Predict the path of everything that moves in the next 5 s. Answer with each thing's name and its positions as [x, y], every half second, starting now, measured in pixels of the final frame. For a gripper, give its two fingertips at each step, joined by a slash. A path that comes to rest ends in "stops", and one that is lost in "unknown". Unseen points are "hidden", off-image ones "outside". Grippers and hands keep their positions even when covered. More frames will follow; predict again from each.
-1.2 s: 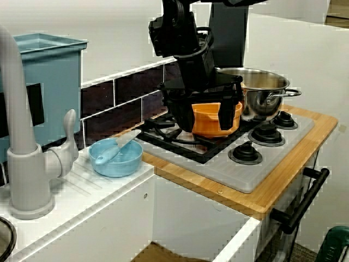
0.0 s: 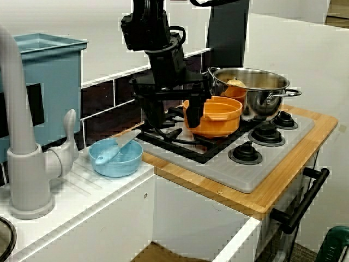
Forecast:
black robot gripper: [156, 128]/[194, 127] [151, 122]/[187, 123] [143, 118]/[178, 121] [132, 118]/[167, 123] [126, 123]/[161, 128] [121, 127]/[155, 133] [119, 129]/[153, 135] [119, 130]/[153, 138] [119, 135]/[152, 142] [117, 140]/[151, 148] [116, 143]/[150, 150]

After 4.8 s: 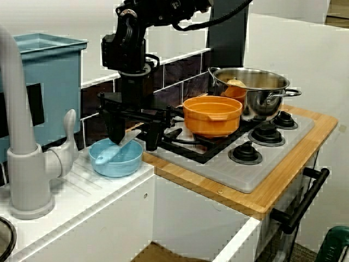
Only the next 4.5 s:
black robot gripper: [117, 144]/[151, 151] [115, 143]/[149, 150] [114, 142]/[148, 149] [112, 141]/[146, 148] [112, 143]/[146, 150] [109, 143]/[143, 151] [106, 146]/[139, 153] [102, 148]/[136, 156] [105, 151]/[133, 158] [109, 154]/[131, 160]

